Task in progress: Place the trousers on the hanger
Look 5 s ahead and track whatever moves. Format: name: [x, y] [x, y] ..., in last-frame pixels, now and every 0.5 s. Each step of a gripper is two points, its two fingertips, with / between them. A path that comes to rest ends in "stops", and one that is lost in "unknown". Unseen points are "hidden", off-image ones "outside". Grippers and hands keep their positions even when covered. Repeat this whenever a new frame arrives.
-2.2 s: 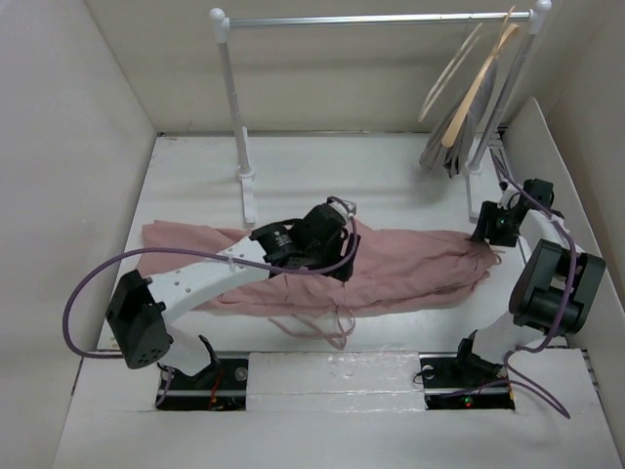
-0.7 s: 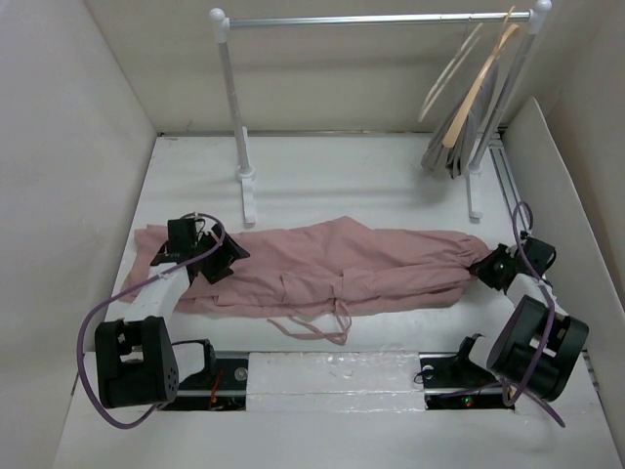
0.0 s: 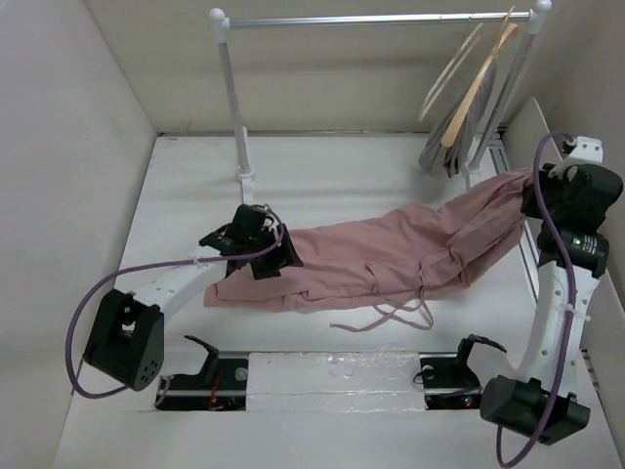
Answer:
pink trousers: [379, 252] [336, 259] [285, 269] [262, 274] [273, 276] stops
cream plastic hanger: [451, 70] [451, 70] [451, 70] [451, 70] [451, 70] [451, 70] [451, 70] [451, 70] [451, 68] [444, 58] [421, 65]
robot's left gripper: [280, 271]/[300, 263] [226, 159]/[249, 148] [195, 155]/[218, 140] [165, 150]/[194, 133] [243, 247]/[266, 237] [229, 278]/[248, 261] [232, 232]/[252, 218] [294, 169]/[298, 169] [328, 217]/[335, 217] [331, 222]/[339, 222] [334, 204]/[356, 203]
robot's right gripper: [527, 189]/[529, 189] [373, 191]/[374, 191] [253, 209]/[254, 208] [207, 282]/[227, 256] [337, 238]/[337, 238] [359, 282]/[359, 282] [374, 175]/[397, 156] [439, 88]/[458, 85] [425, 83]/[445, 83] [409, 90]/[415, 91] [417, 93]/[420, 93]

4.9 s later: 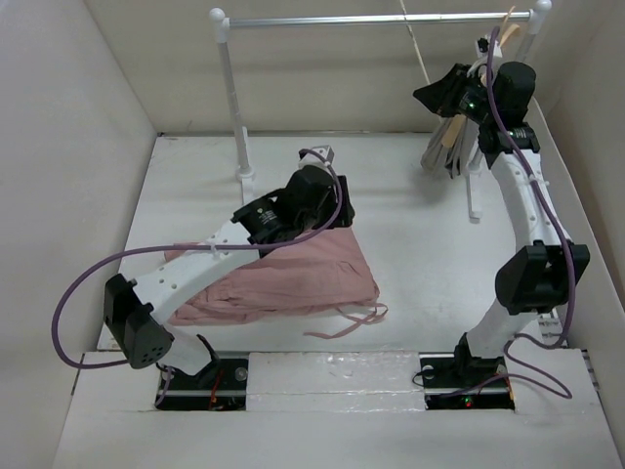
cream plastic hanger: [422, 63] [413, 82] [388, 117] [380, 157] [386, 158] [390, 182] [394, 239] [375, 265] [366, 272] stops
robot's left gripper: [331, 212]/[352, 212] [348, 177]/[375, 177] [367, 161]/[397, 157] [378, 164]/[395, 160] [384, 176]/[400, 171] [395, 180]/[398, 179] [384, 239]/[386, 238] [374, 264]/[376, 263] [362, 270]/[364, 269] [361, 270]/[363, 269] [357, 275]/[360, 273]
robot's right gripper: [415, 92]/[418, 92] [417, 126]/[419, 126] [403, 168]/[407, 167] [390, 203]/[394, 201] [400, 209]/[404, 207] [397, 221]/[401, 219] [409, 254]/[430, 241] [407, 259]/[407, 259] [378, 258]/[381, 255] [362, 264]/[367, 260] [354, 269]/[362, 263]

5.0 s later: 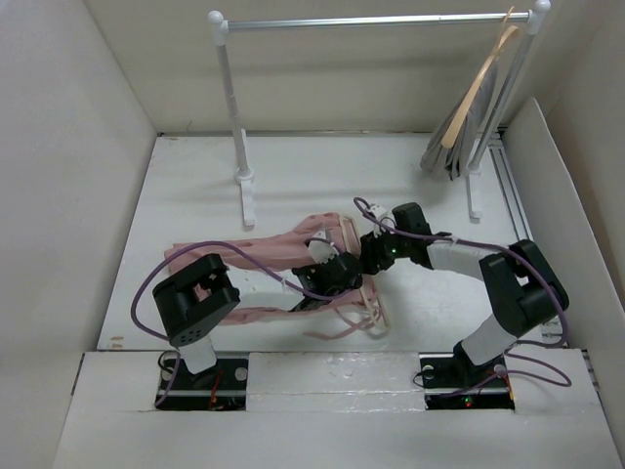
pink trousers: [274, 276] [274, 276] [276, 275] [276, 275] [276, 275] [276, 275] [274, 275] [285, 275] [307, 278] stops
robot's right gripper: [354, 269]/[362, 263] [357, 267]/[361, 264] [374, 256]/[374, 256] [375, 262]/[383, 255] [366, 275]/[374, 268] [364, 275]/[367, 272] [363, 278]/[366, 276] [386, 267]/[386, 267] [418, 272]/[418, 272] [380, 240]/[399, 227] [376, 254]/[376, 254]

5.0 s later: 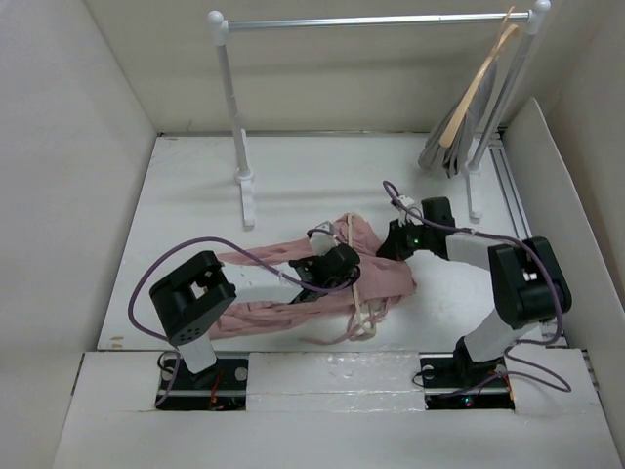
pink trousers: [311, 278] [334, 266] [342, 265] [342, 262] [340, 262] [344, 254] [346, 248] [341, 227] [341, 195] [339, 173] [345, 138]
cream plastic hanger: [357, 277] [349, 267] [336, 267] [339, 262] [336, 261] [345, 241] [350, 228] [346, 211] [340, 188] [341, 166] [351, 118]
robot's left gripper: [352, 273]/[354, 272] [344, 264]/[346, 263] [332, 263]/[334, 262] [334, 257]/[336, 257] [332, 256]/[334, 256] [343, 234]/[346, 234] [350, 217]/[353, 217] [344, 216]/[347, 216] [339, 200]/[341, 199] [329, 173]/[363, 165] [284, 152]/[320, 141]
robot's right gripper: [378, 254]/[378, 254] [408, 258]/[408, 258] [415, 253]/[415, 253] [417, 249]/[417, 249] [409, 247]/[427, 244] [380, 241]/[394, 227] [342, 253]/[356, 240] [330, 253]/[333, 250] [327, 237]/[329, 236] [329, 215]/[331, 214] [331, 169]/[333, 168]

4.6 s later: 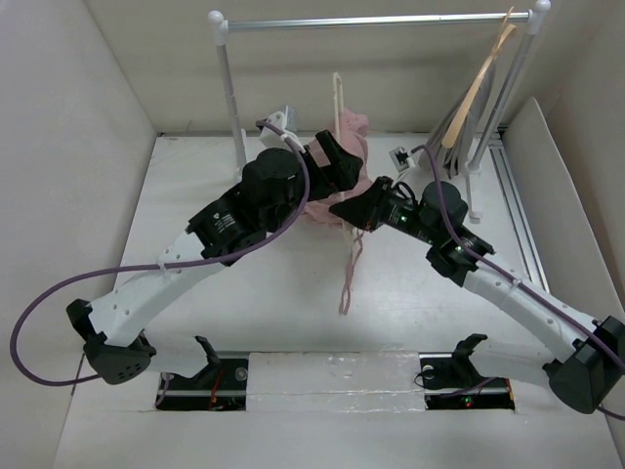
pink trousers: [335, 170] [349, 127] [429, 98] [369, 127] [370, 132] [429, 98] [442, 89] [442, 91] [435, 111] [427, 128] [433, 112]
cream plastic hanger: [343, 158] [353, 105] [411, 69] [371, 100] [391, 102] [434, 63] [445, 57] [446, 58] [453, 70] [453, 87] [443, 83]
wooden hanger: [478, 83] [478, 83] [480, 82] [477, 81] [476, 77] [479, 76] [482, 76] [485, 68] [487, 75] [489, 87] [490, 86]
grey garment: [457, 129] [457, 129] [463, 129] [462, 126] [468, 124] [475, 123] [475, 123] [474, 119] [473, 125] stops
robot's left gripper: [321, 169]/[360, 160] [273, 160]/[308, 149] [268, 227]/[302, 217] [265, 226]/[298, 216] [267, 224]/[302, 215] [286, 228]/[324, 223] [294, 228]/[332, 223] [297, 228]/[335, 224] [303, 225]/[340, 221] [297, 202]/[337, 198] [289, 194]/[330, 190]
robot's right gripper: [330, 205]/[331, 205] [339, 153]/[340, 153] [379, 105]/[380, 106] [345, 165]/[346, 165] [366, 130]/[368, 132] [409, 82]/[410, 84] [429, 59]/[429, 61] [426, 64]/[426, 67] [434, 62]/[438, 76] [455, 67]/[479, 81] [476, 106]/[514, 115]

